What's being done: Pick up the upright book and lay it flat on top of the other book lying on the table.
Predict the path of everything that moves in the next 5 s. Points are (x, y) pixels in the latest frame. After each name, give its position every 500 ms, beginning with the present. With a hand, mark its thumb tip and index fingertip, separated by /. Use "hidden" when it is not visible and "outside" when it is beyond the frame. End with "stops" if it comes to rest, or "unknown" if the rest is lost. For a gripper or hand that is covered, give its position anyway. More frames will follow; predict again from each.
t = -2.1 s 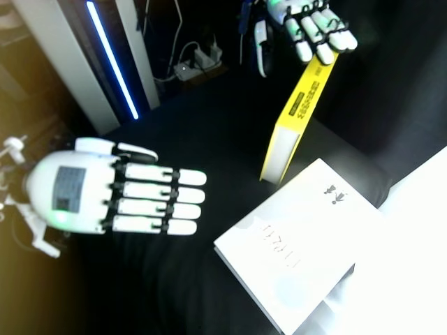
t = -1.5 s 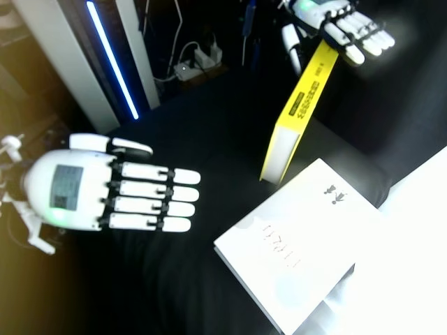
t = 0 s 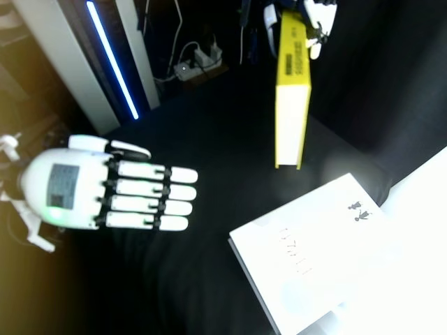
yellow book: (293, 91) (283, 102) (267, 121) (246, 125) (238, 118) (234, 118) (233, 123) (231, 118) (235, 124) (257, 159) (267, 190)
left robot hand: (149, 156)/(196, 176) (165, 123)/(221, 119) (193, 90)/(255, 64) (211, 97)/(264, 75) (208, 102)/(248, 91) (204, 109)/(239, 102) (199, 117)/(235, 110) (190, 113)/(226, 102) (187, 115)/(223, 100) (210, 148)/(252, 138) (221, 180)/(268, 176)
right robot hand: (275, 56)/(309, 43) (271, 63)/(303, 57) (260, 75)/(293, 78) (244, 69)/(276, 79) (234, 59)/(263, 71) (234, 53)/(274, 51) (241, 50)/(300, 23) (248, 51)/(313, 18) (258, 56)/(316, 27) (254, 65)/(307, 33) (249, 71)/(295, 38)

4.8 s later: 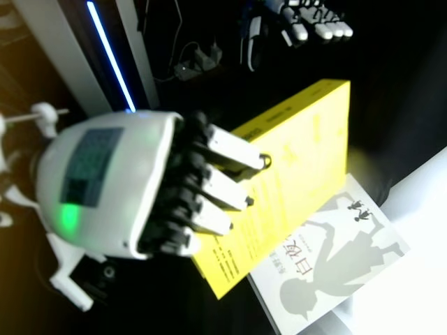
yellow book: (270, 181) (264, 200) (264, 206) (269, 227) (272, 219) (276, 210) (279, 204) (281, 208) (284, 211) (286, 215) (289, 221)
left robot hand: (223, 167)/(269, 161) (218, 192)/(267, 190) (218, 200)/(268, 201) (221, 229)/(272, 242) (226, 221)/(271, 233) (230, 212)/(271, 224) (234, 206)/(271, 218) (237, 209)/(273, 222) (239, 211)/(275, 227) (236, 211)/(273, 232) (223, 206)/(265, 236)
right robot hand: (252, 70)/(302, 37) (247, 73)/(289, 38) (252, 73)/(295, 36) (252, 73)/(295, 36) (253, 72)/(296, 36) (254, 72)/(296, 36) (255, 71)/(297, 36) (256, 72)/(299, 37) (257, 73)/(301, 38) stops

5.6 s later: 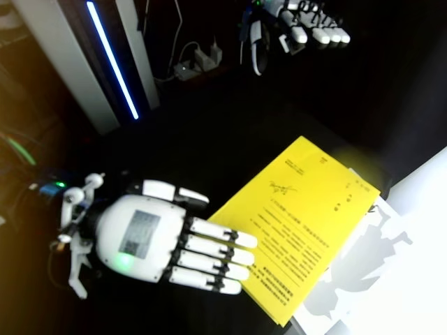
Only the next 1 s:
left robot hand: (207, 201)/(256, 242) (197, 197)/(243, 237) (187, 177)/(239, 217)

